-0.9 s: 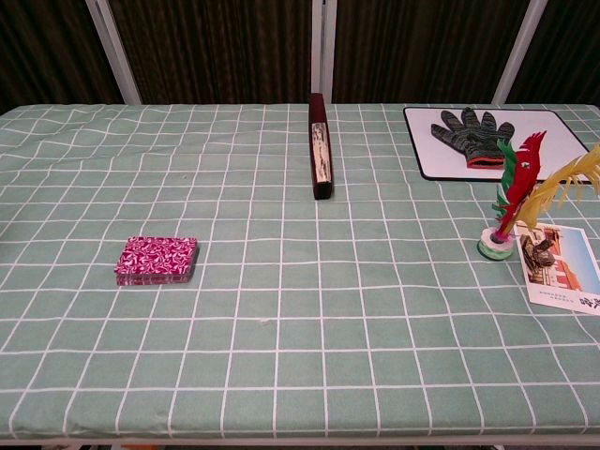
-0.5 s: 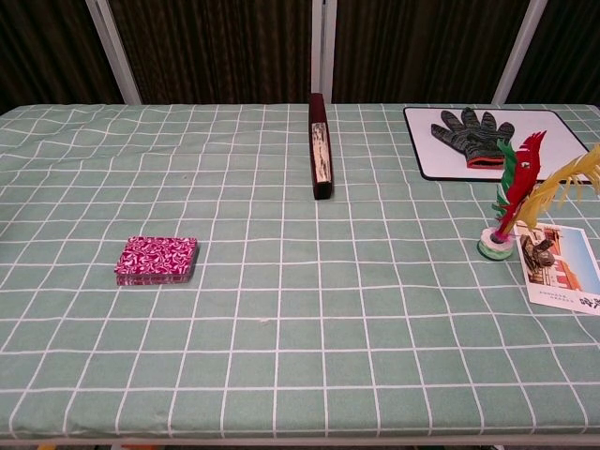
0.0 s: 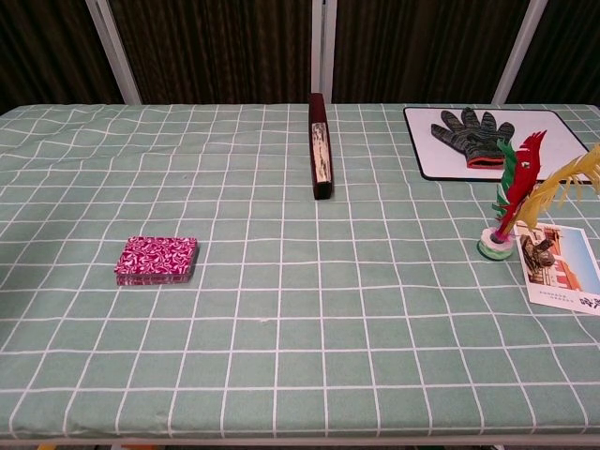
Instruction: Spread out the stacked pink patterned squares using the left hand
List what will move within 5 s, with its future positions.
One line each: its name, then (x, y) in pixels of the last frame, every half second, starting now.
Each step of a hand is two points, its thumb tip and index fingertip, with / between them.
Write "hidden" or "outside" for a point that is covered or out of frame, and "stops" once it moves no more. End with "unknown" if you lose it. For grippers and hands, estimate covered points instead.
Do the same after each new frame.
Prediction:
pink patterned card packet: (157, 255) (157, 255) (157, 255) (157, 255) (157, 255) (157, 255) (157, 255) (157, 254) (157, 253) (134, 227) (95, 215)
left robot hand: outside (64, 280)/(109, 179) (129, 296)/(161, 217) (146, 293)/(171, 224) (155, 289)/(175, 229) (154, 284)/(167, 233) (151, 282)/(161, 234) (153, 279)/(158, 236) (155, 275)/(157, 235) (133, 250)/(132, 210) (92, 232)/(95, 194)

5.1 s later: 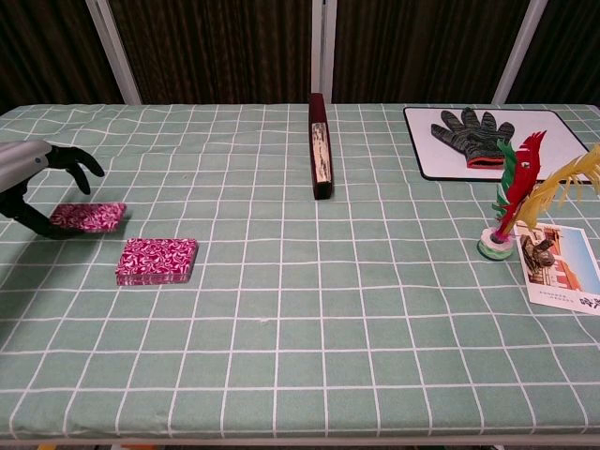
pink patterned card packet: (157, 258) (157, 258) (157, 258) (157, 258) (157, 256) (157, 255) (156, 254) (150, 237) (169, 210) (196, 200) (202, 201)
left robot hand: (83, 232)/(88, 193) (106, 252)/(123, 189) (150, 286)/(169, 224) (153, 287)/(166, 235) (155, 281)/(160, 237) (156, 278)/(155, 237) (156, 274)/(154, 235) (150, 256)/(147, 219) (171, 231)/(166, 195) (191, 215)/(193, 168) (153, 204)/(171, 128)

